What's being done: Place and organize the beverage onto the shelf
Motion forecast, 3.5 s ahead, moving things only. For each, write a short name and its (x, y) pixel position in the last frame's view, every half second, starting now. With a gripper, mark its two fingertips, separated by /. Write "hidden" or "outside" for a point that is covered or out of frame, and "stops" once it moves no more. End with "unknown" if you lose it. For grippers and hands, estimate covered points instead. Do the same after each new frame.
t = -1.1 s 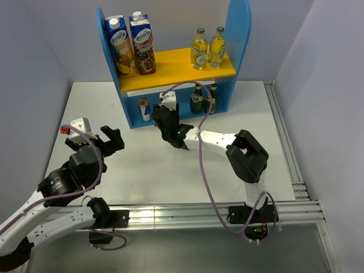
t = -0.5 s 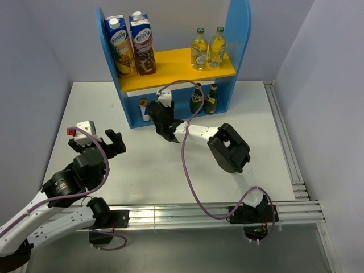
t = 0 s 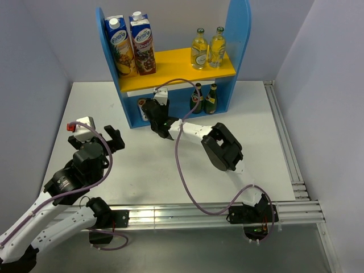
robot's left gripper: (95, 137)/(118, 130) (94, 136)/(117, 130) (93, 137)/(116, 130) (93, 136)/(115, 129) (98, 134)/(121, 130) (97, 118)/(119, 117) (91, 118)/(113, 116) (88, 120)/(110, 119)
robot's right gripper: (150, 108)/(161, 109) (148, 109)/(159, 109) (146, 108)/(160, 109) (147, 113)/(164, 113) (151, 133)/(172, 131) (198, 138)/(223, 135) (216, 135)/(241, 131) (223, 133)/(247, 130)

